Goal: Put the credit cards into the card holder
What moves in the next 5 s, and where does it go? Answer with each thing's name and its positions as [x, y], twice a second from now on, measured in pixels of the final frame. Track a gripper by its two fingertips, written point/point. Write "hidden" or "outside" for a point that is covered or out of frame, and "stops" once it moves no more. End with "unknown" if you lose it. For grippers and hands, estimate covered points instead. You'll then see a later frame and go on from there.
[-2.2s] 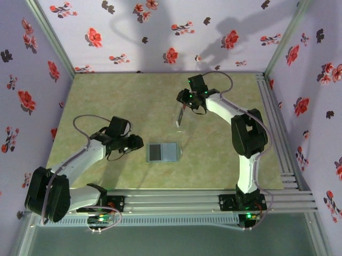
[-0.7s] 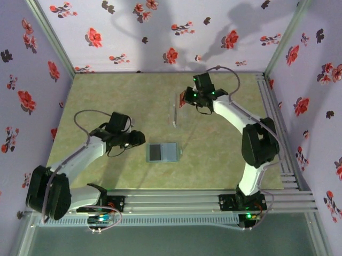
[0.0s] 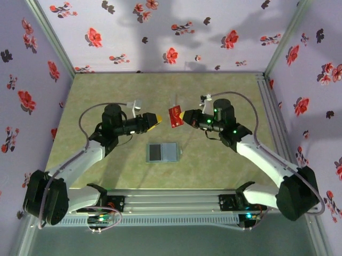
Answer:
red credit card: [176, 116] [168, 115] [165, 128] [158, 148] [158, 153] stops
robot's left gripper: [159, 122]/[162, 119] [166, 117]/[166, 116] [163, 128]/[164, 128] [157, 151]/[158, 150] [156, 153]/[157, 153] [158, 152]/[158, 151] [158, 150]/[159, 150] [157, 152]/[158, 152] stops
robot's right gripper: [181, 116]/[181, 116] [173, 115]/[173, 115] [175, 122]/[180, 125] [184, 144]/[191, 147] [181, 150]/[189, 151] [185, 149]/[185, 149] stops

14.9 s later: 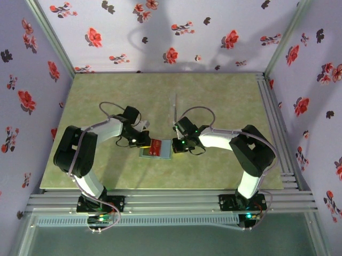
red credit card: [155, 148] [155, 149] [156, 151] [158, 153] [160, 151] stops
robot's left gripper: [150, 146]/[151, 146] [150, 148]/[151, 148] [152, 150]/[152, 150] [152, 153]/[152, 153] [154, 152]/[155, 152] [157, 152]/[158, 152] [156, 153]/[160, 151] [147, 147]/[151, 145] [135, 153]/[141, 149] [138, 155]/[141, 153] [140, 155]/[142, 154]
robot's right gripper: [175, 149]/[175, 149] [175, 149]/[175, 149] [174, 149]/[174, 149] [174, 149]/[174, 149] [173, 149]/[173, 149] [173, 149]/[173, 149] [176, 151]/[178, 151] [171, 150]/[179, 150] [163, 153]/[170, 153] [166, 155]/[171, 155] [166, 155]/[171, 155]

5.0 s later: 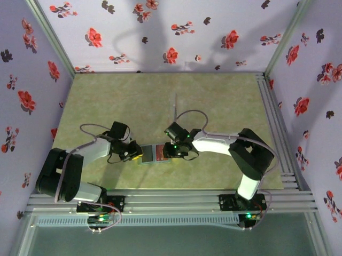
red credit card: [162, 153] [163, 153] [163, 153] [162, 152] [162, 152] [161, 151] [159, 151] [157, 151] [154, 151] stops
robot's left gripper: [140, 155]/[142, 154] [141, 155]/[142, 154] [141, 155]/[142, 154] [141, 155]/[142, 154] [141, 155]/[142, 154] [141, 155]/[142, 154] [141, 155]/[143, 154] [143, 154]/[145, 153] [142, 153]/[145, 150] [145, 148]/[148, 144] [146, 148]/[150, 144]
robot's right gripper: [166, 155]/[172, 155] [166, 153]/[170, 153] [165, 155]/[170, 154] [166, 154]/[169, 154] [164, 153]/[165, 153] [162, 152]/[165, 153] [160, 150]/[164, 151] [154, 150]/[158, 150] [151, 149]/[157, 150] [151, 150]/[158, 151] [151, 151]/[159, 152]

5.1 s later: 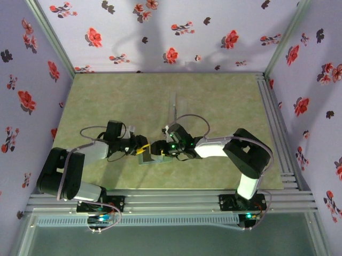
robot's left gripper: [146, 148]/[150, 144] [146, 148]/[149, 144] [146, 147]/[150, 144] [143, 149]/[147, 146] [135, 149]/[140, 146] [130, 153]/[136, 149] [130, 155]/[136, 152] [131, 155]/[137, 152] [132, 155]/[138, 152] [133, 154]/[139, 150] [144, 120]/[149, 116]
robot's right gripper: [151, 151]/[159, 152] [150, 151]/[160, 151] [153, 151]/[163, 151] [165, 145]/[177, 144] [171, 130]/[185, 129] [171, 110]/[184, 112] [164, 112]/[175, 115] [165, 114]/[170, 116] [167, 111]/[169, 112] [164, 110]/[172, 114] [162, 111]/[173, 118]

